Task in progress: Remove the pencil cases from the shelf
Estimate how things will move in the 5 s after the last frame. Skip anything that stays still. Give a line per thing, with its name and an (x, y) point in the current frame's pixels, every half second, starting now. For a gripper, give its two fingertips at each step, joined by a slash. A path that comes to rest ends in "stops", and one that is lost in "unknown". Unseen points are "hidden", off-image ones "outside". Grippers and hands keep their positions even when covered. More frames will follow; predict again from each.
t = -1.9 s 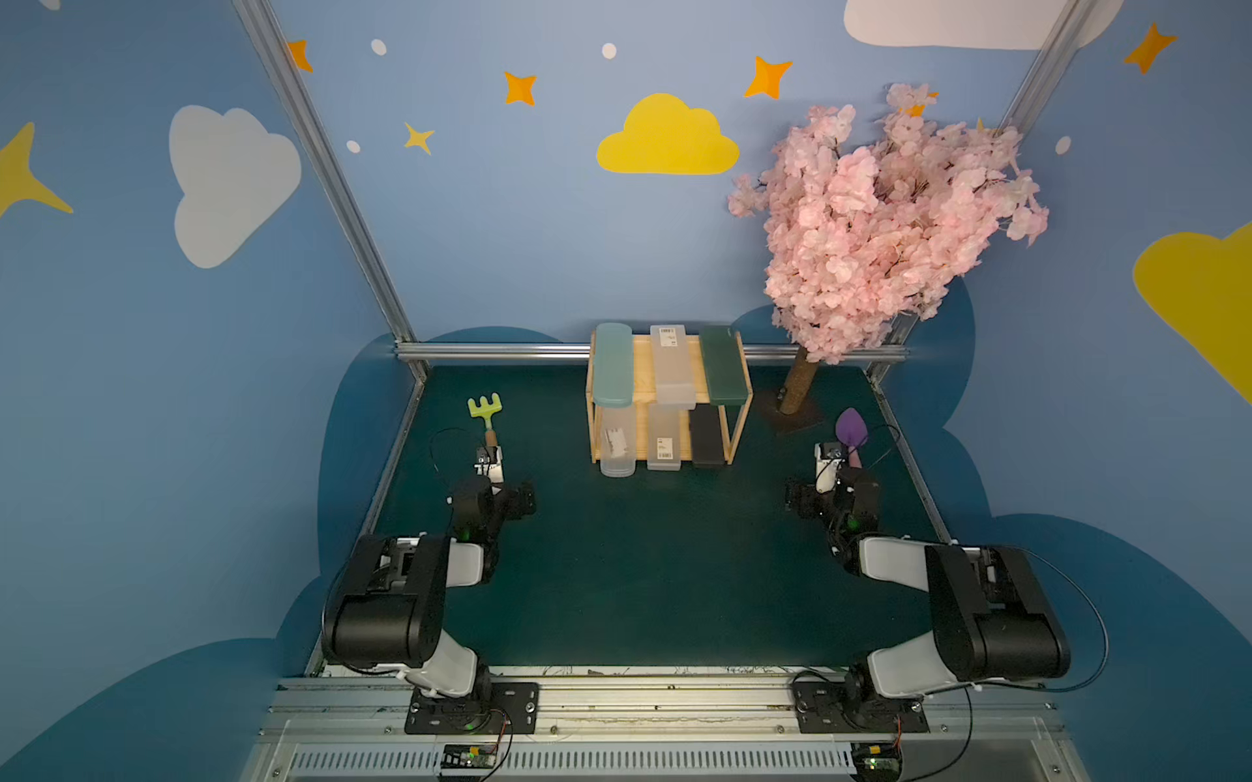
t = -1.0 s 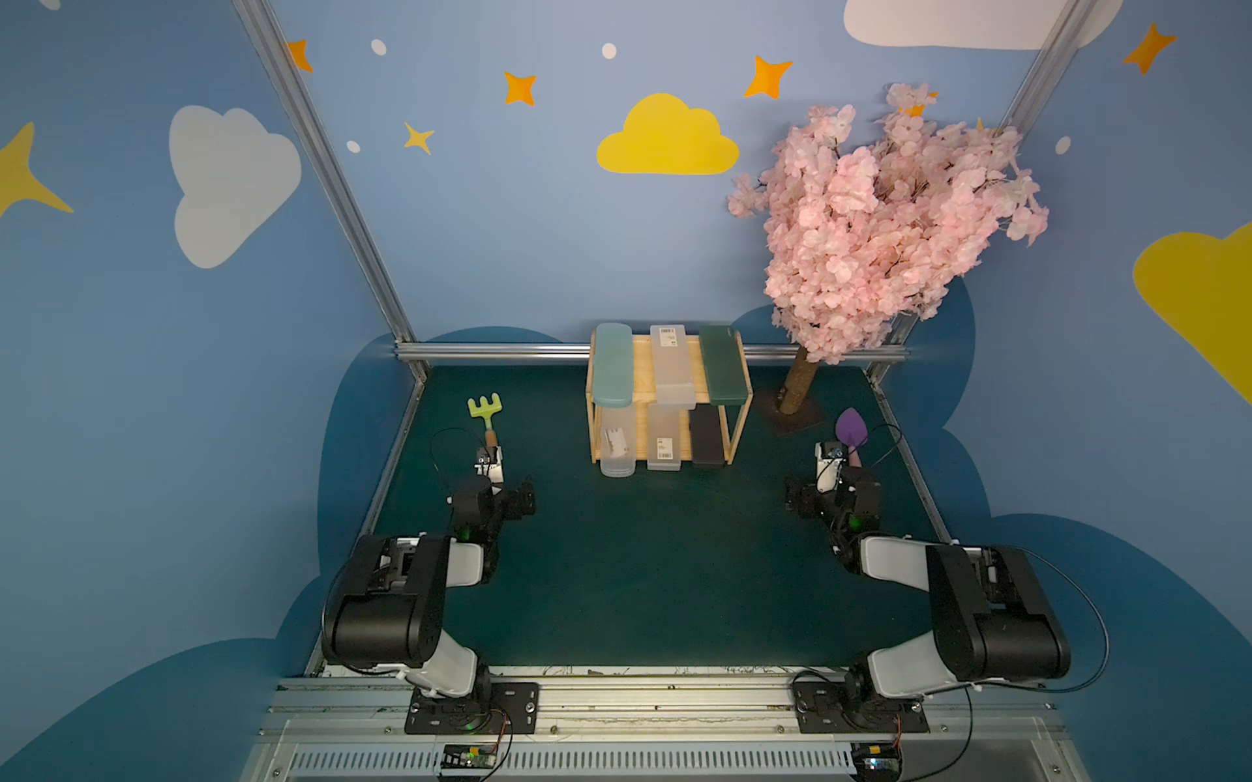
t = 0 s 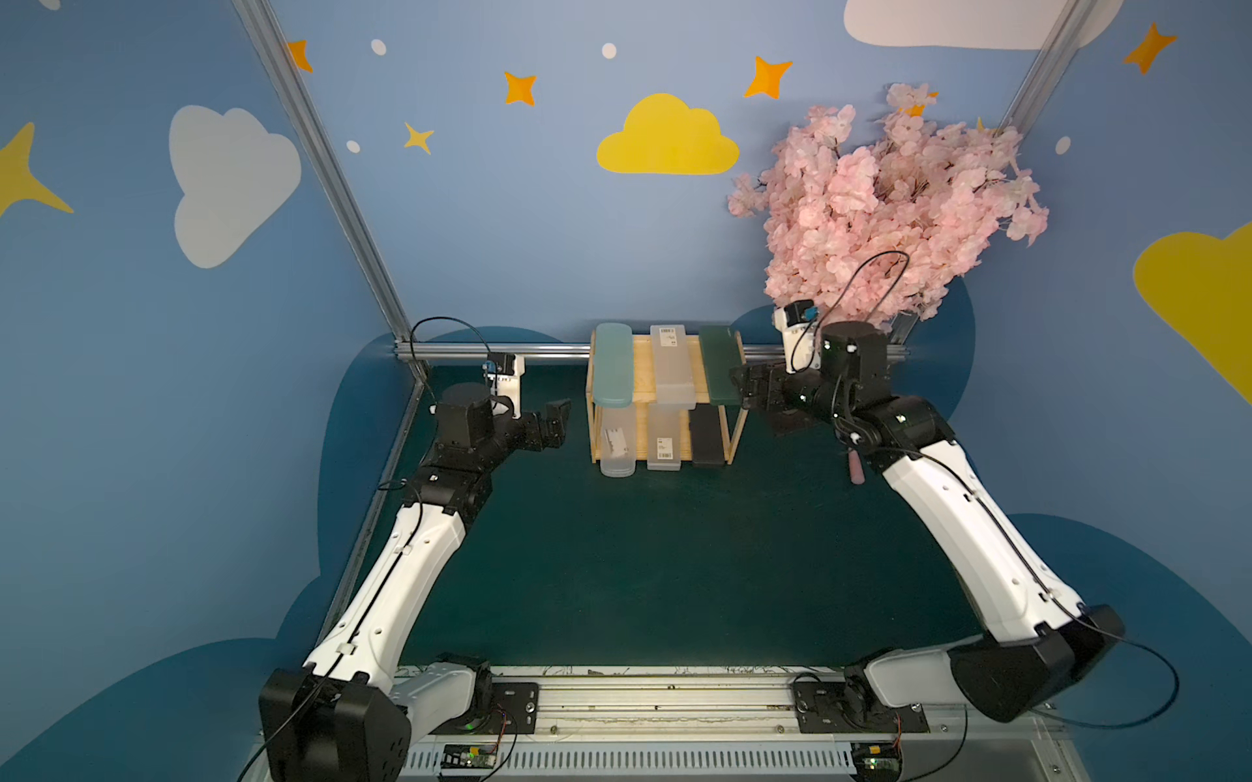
dark green pencil case: (724, 366) (724, 366) (724, 366) (724, 366) (724, 366) (720, 366) (734, 372) (773, 403) (813, 508) (809, 537) (804, 543)
robot's left gripper: (519, 398)/(568, 403) (535, 414)/(581, 419) (539, 416)/(583, 421) (537, 421)/(582, 426) (534, 421)/(580, 426) (533, 421)/(579, 426) (532, 420)/(578, 425) (538, 418)/(584, 423) (550, 419)/(597, 425) (558, 424)/(602, 430) (563, 428)/(607, 434)
robot's right gripper: (731, 371)/(779, 364) (696, 360)/(742, 355) (698, 371)/(744, 365) (697, 376)/(741, 370) (700, 379)/(738, 374) (704, 378)/(737, 374) (713, 373)/(749, 369) (767, 444)/(809, 438) (799, 537)/(839, 539) (790, 552)/(828, 558) (785, 563)/(820, 571)

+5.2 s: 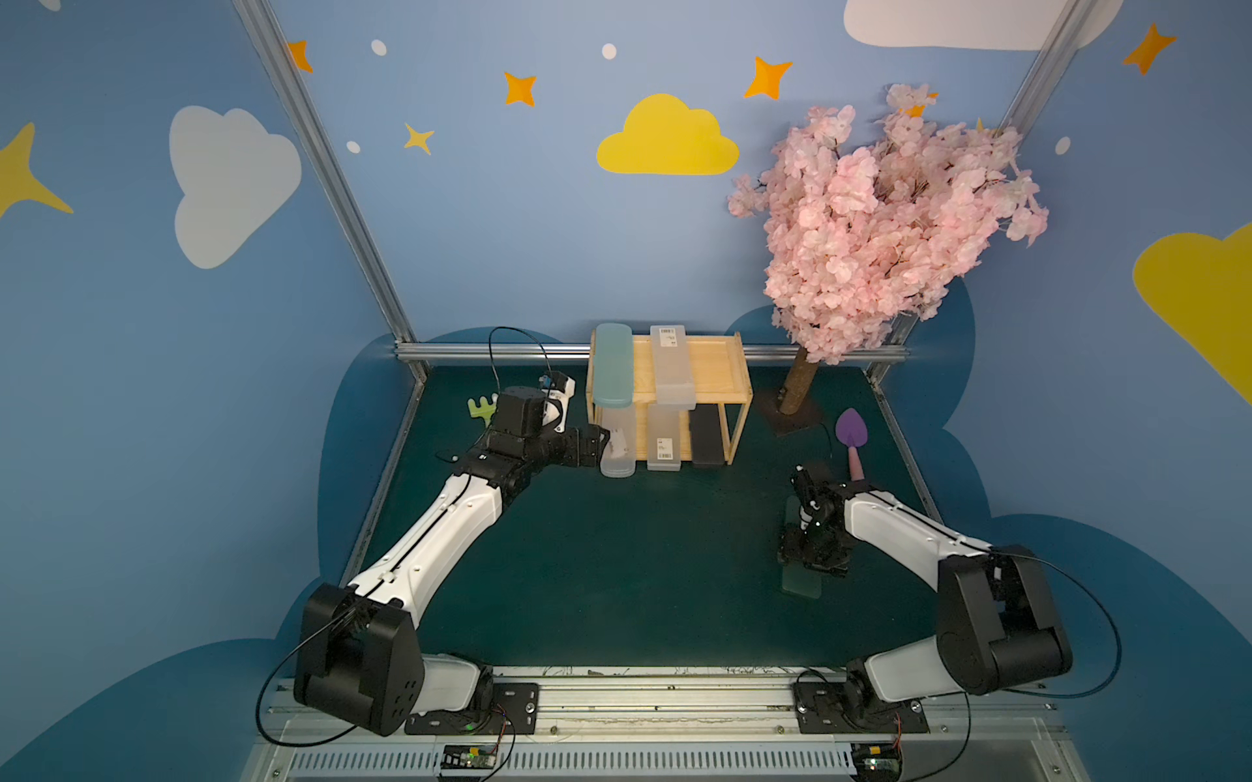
robot's left gripper: (564, 428)/(607, 433) (564, 428)/(607, 434) (563, 427)/(606, 434) (556, 428)/(600, 435) (552, 425)/(597, 433) (551, 425)/(597, 433) (551, 426)/(596, 434) (554, 414)/(600, 423) (557, 388)/(605, 396) (552, 406)/(600, 414) (548, 415)/(594, 422)
robot's right gripper: (783, 562)/(819, 570) (778, 538)/(826, 549) (778, 536)/(819, 544) (781, 538)/(816, 544) (778, 529)/(812, 529) (788, 526)/(822, 527) (786, 527)/(831, 529) (763, 444)/(813, 440) (680, 351)/(728, 345) (651, 365)/(695, 361) (648, 371)/(691, 368)

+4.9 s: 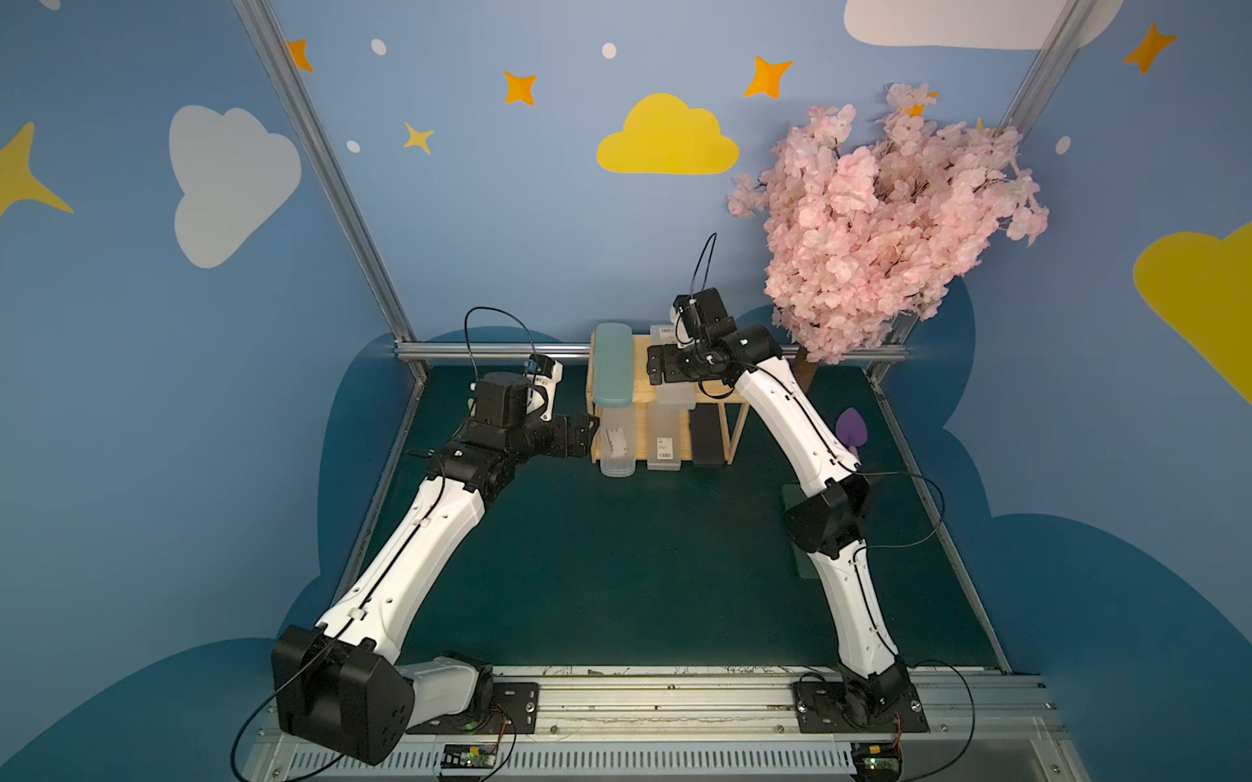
long frosted rectangular pencil case: (671, 366) (671, 366) (677, 364) (716, 379) (785, 524) (769, 557) (752, 556) (747, 547) stops
robot's left gripper: (549, 413)/(596, 421) (542, 415)/(588, 421) (540, 415)/(587, 422) (540, 413)/(587, 420) (547, 420)/(593, 427) (553, 430)/(598, 437) (553, 432)/(598, 438) (552, 431)/(597, 438) (551, 431)/(597, 437) (551, 431)/(597, 438) (559, 369)/(608, 376)
robot's right gripper: (649, 368)/(692, 364) (653, 371)/(687, 368) (661, 367)/(694, 365) (698, 388)/(737, 382) (763, 527)/(804, 528) (743, 554)/(781, 560) (733, 561)/(768, 566) (730, 553)/(764, 556) (730, 548)/(763, 548) (723, 546)/(768, 546) (744, 492)/(794, 492)

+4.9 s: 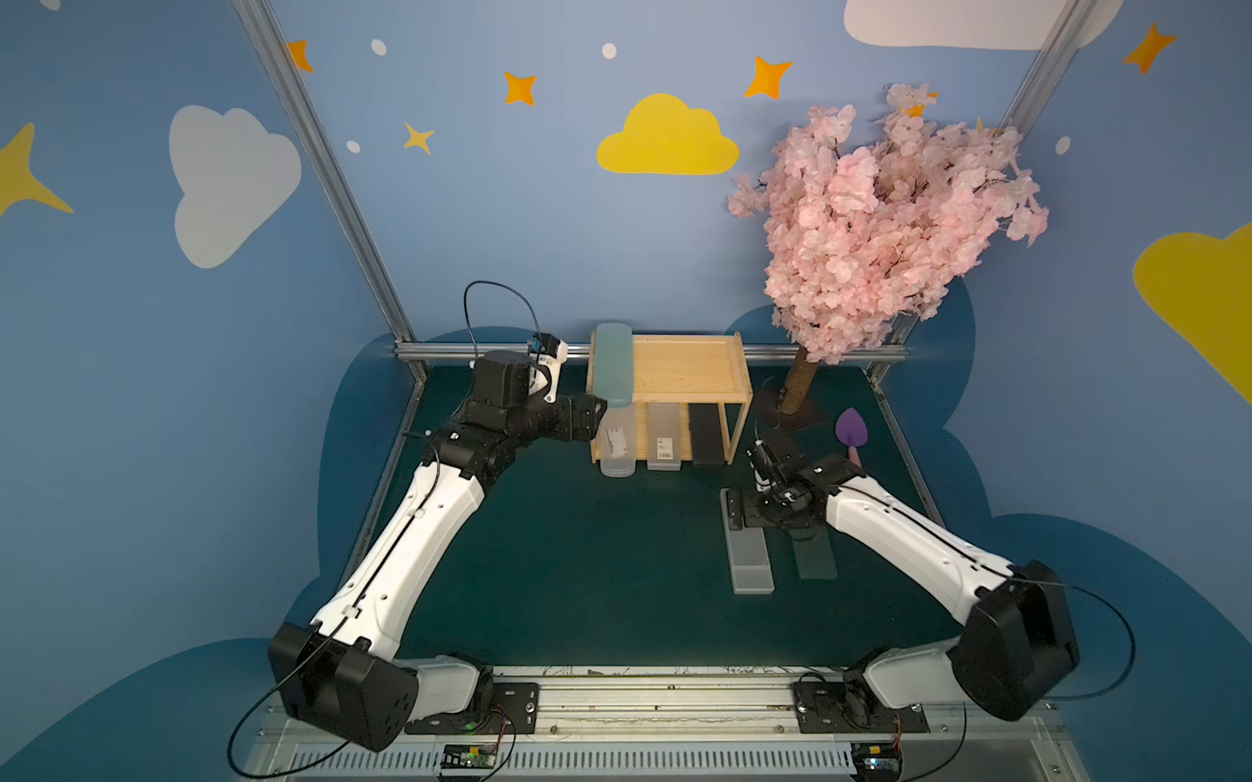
light blue pencil case: (612, 364) (612, 364) (612, 364) (612, 364) (612, 364) (615, 364) (622, 365) (624, 366) (624, 365) (627, 371) (648, 421)
robot's left gripper: (556, 394)/(604, 402) (596, 328)/(645, 336) (594, 353)/(641, 362) (591, 359)/(637, 367) (591, 357)/(638, 362) (593, 360)/(637, 364) (601, 361)/(644, 364) (599, 364)/(645, 367) (601, 361)/(639, 361) (605, 363)/(641, 364) (626, 407)/(667, 412)
robot's right gripper: (733, 514)/(781, 513) (784, 462)/(839, 466) (777, 481)/(829, 484) (782, 485)/(833, 490) (789, 487)/(840, 493) (791, 489)/(841, 496) (792, 492)/(841, 500) (792, 495)/(840, 503) (792, 498)/(839, 506) (790, 498)/(837, 506) (782, 472)/(827, 478)

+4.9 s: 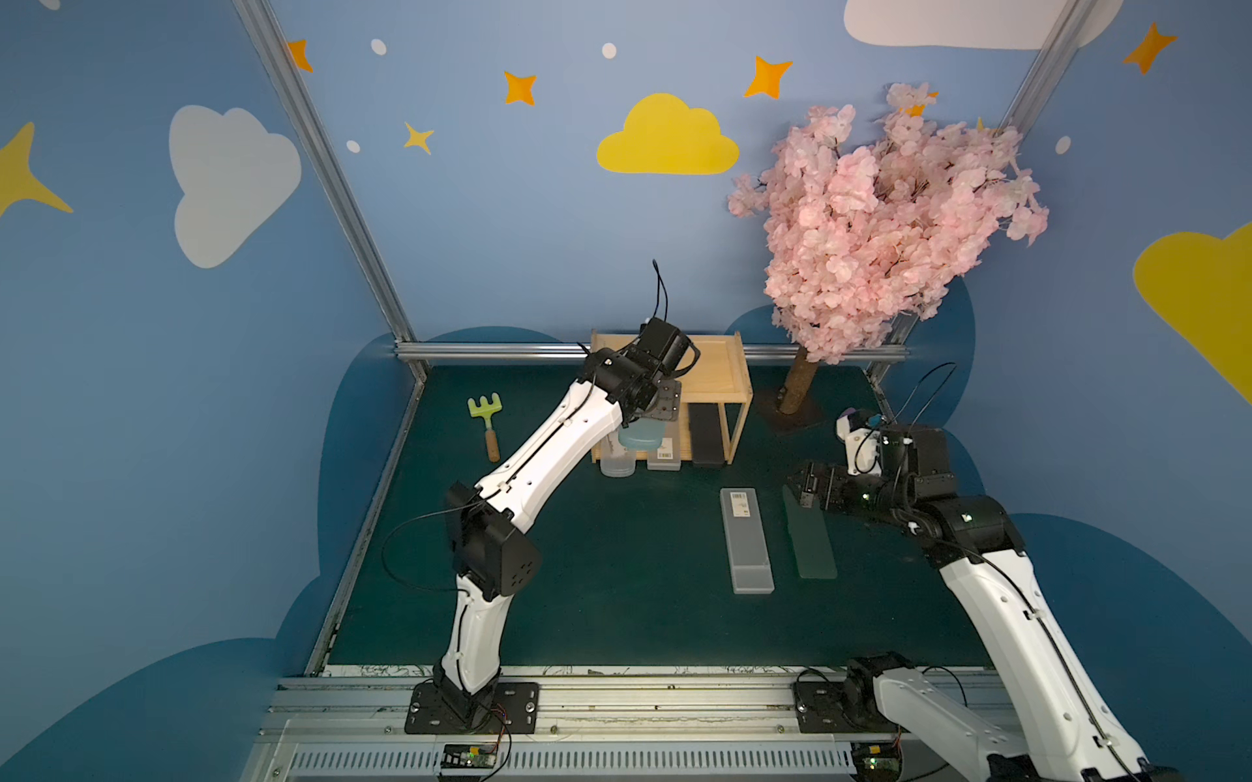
light blue pencil case: (646, 403) (655, 491) (673, 543) (694, 544) stops
robot's left gripper: (624, 396)/(663, 401) (626, 493)/(669, 498) (658, 538)/(697, 541) (676, 536)/(714, 539) (672, 540)/(716, 544) (683, 508)/(733, 517) (591, 463)/(639, 469) stops
robot's right gripper: (786, 476)/(831, 483) (774, 473)/(815, 477) (779, 476)/(820, 482) (786, 493)/(830, 499) (790, 498)/(835, 504) (790, 499)/(835, 505) (776, 498)/(819, 505) stops

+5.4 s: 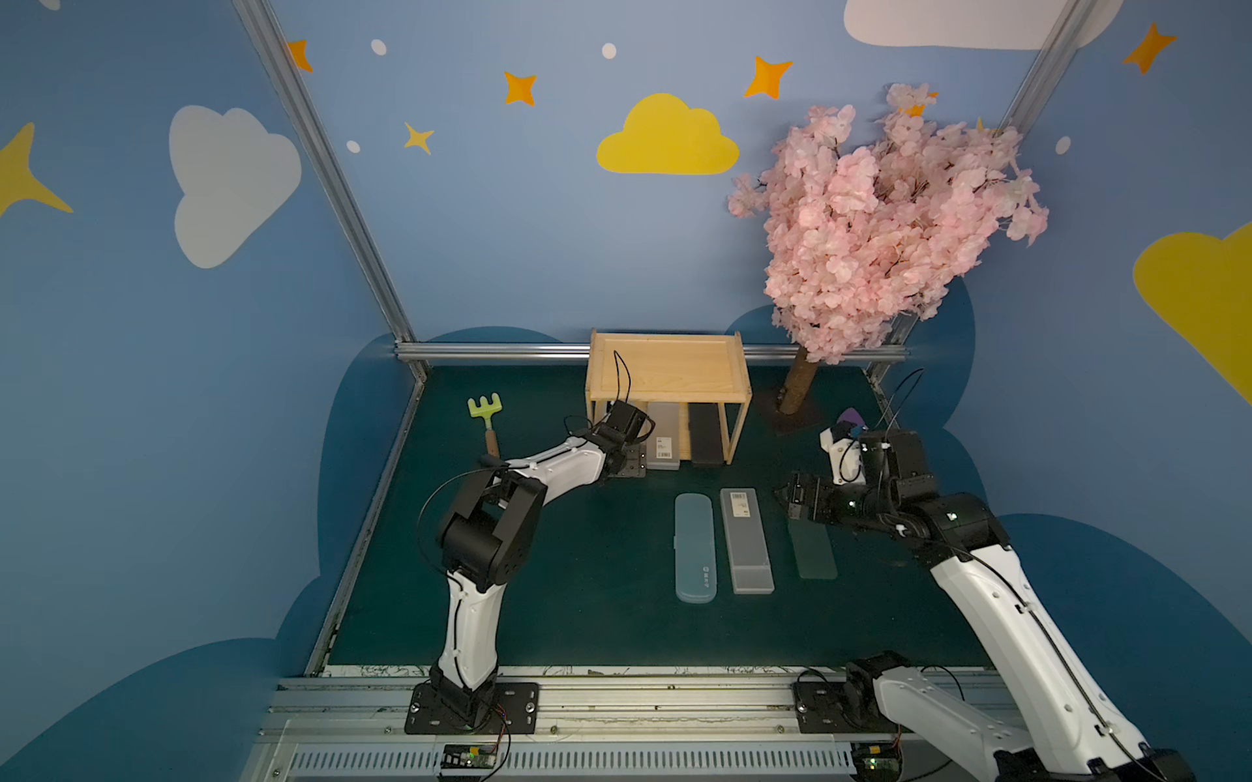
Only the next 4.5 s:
frosted rounded pencil case: (616, 436) (615, 439) (608, 454) (606, 457) (606, 457) (608, 457) (609, 464) (610, 474) (618, 483) (627, 505)
robot's left gripper: (598, 458)/(634, 459) (599, 460)/(632, 461) (587, 481)/(623, 482) (584, 480)/(627, 482) (589, 466)/(631, 468) (590, 469)/(627, 471) (591, 470)/(622, 471) (595, 485)/(627, 488) (599, 492)/(632, 494) (614, 509)/(649, 511)

